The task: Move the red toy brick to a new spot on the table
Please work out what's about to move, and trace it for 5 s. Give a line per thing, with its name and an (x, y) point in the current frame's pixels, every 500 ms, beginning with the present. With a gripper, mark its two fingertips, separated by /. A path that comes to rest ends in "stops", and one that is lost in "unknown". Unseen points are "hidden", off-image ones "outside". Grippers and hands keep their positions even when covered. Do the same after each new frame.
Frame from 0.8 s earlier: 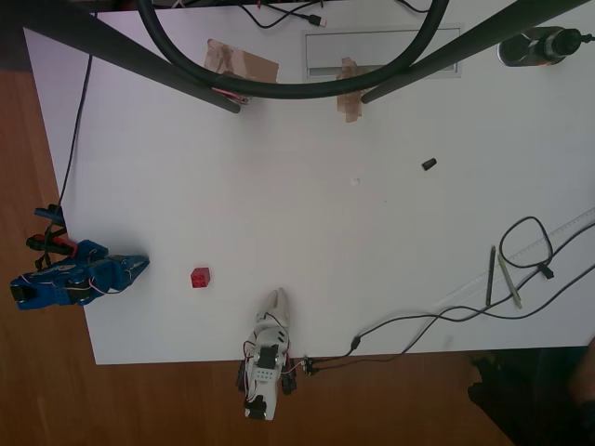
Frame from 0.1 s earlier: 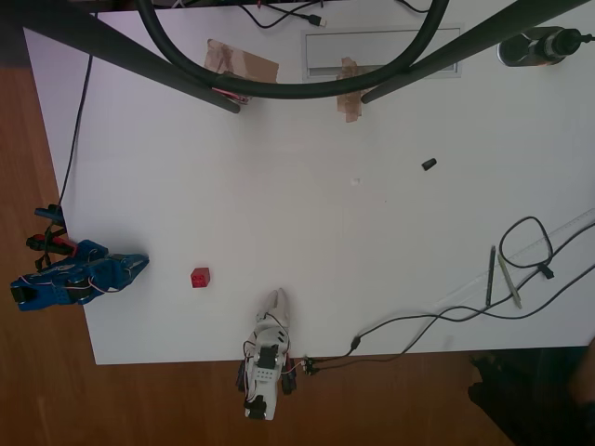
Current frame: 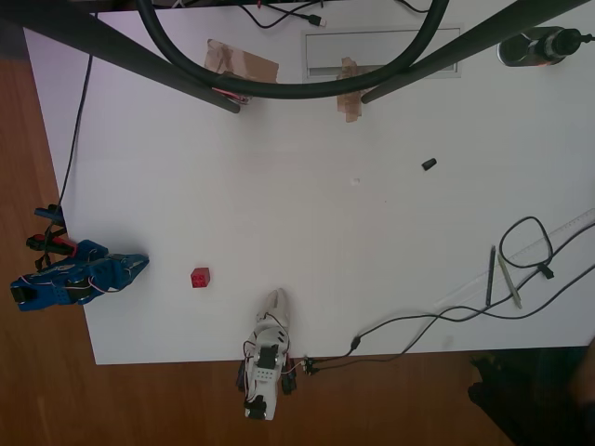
red toy brick: (201, 278) (201, 278) (201, 278) (201, 278) (201, 278) (201, 278) (201, 278) (201, 278) (201, 280) (209, 273) (230, 264)
gripper: (152, 258)/(152, 258) (152, 258)/(152, 258) (152, 258)/(152, 258) (152, 258)/(152, 258) (154, 262)/(154, 262) (175, 279)/(175, 276) (199, 295)/(202, 277) (202, 292)/(208, 270) (204, 286)/(208, 275) (213, 279)/(215, 268) (240, 266)/(241, 254)

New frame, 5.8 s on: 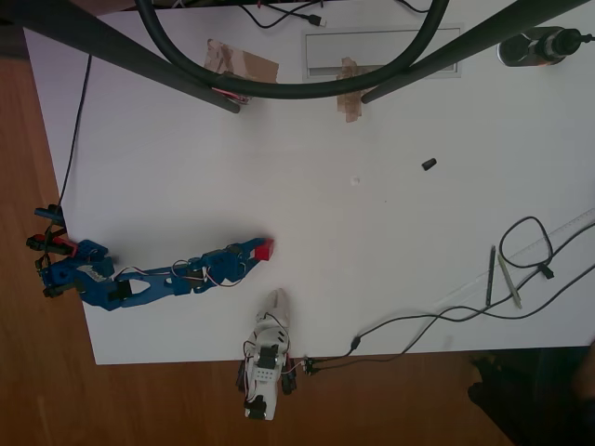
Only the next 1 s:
gripper: (270, 255)/(273, 245) (274, 255)/(279, 240) (267, 281)/(273, 267)

